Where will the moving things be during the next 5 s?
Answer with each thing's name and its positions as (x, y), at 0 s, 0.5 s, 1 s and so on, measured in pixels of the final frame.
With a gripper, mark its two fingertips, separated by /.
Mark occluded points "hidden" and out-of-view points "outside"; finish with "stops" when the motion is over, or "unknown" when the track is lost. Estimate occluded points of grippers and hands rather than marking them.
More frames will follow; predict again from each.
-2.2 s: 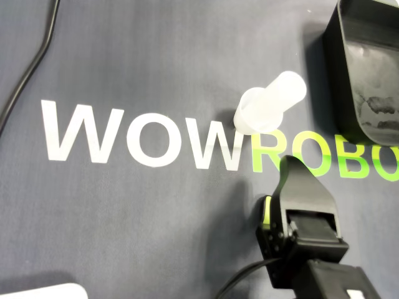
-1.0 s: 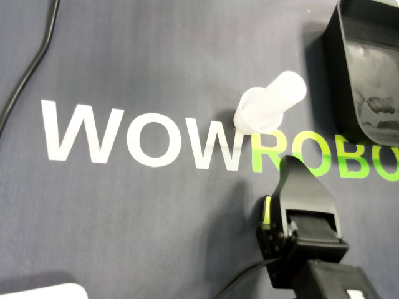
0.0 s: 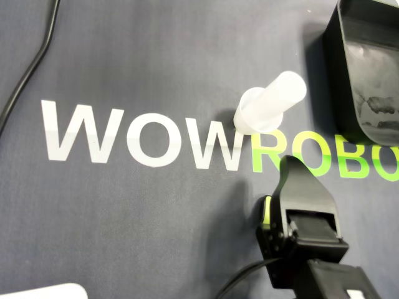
gripper: (268, 173)/(261, 196) (267, 173)/(261, 196) (268, 173)/(261, 196) (268, 173)/(261, 196) (268, 173)/(261, 196) (268, 173)/(261, 196) (280, 139)/(272, 164) (308, 85)/(313, 110) (317, 47)/(348, 60) (276, 49)/(307, 57) (259, 51)/(289, 57)

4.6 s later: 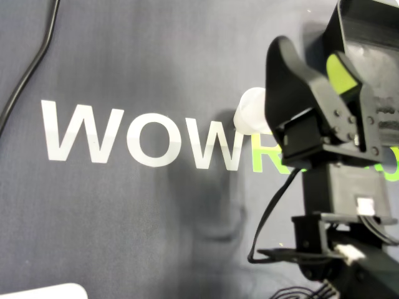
white plastic tube: (274, 100) (274, 100) (274, 100) (274, 100) (274, 100) (277, 102) (300, 82) (328, 57) (345, 42) hidden hidden
gripper: (274, 44)/(306, 51) (260, 51)/(289, 57) (254, 61)/(282, 67) (244, 74)/(272, 78) (252, 76)/(269, 78) (260, 77)/(264, 77) (259, 74)/(264, 75) (288, 33)/(293, 35) outside outside outside

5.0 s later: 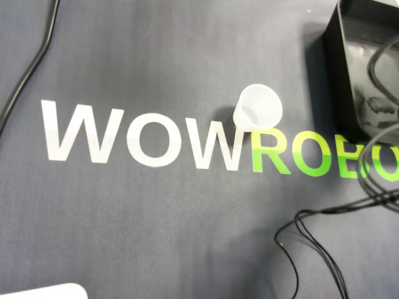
white plastic tube: hidden hidden hidden hidden hidden (309, 69) (288, 77) (282, 84) (276, 92) (272, 97) (272, 97)
gripper: outside outside outside outside outside (274, 47)/(279, 48) (265, 49)/(270, 49) (249, 48)/(269, 51) outside (328, 68)/(321, 91) (264, 164)/(261, 186)

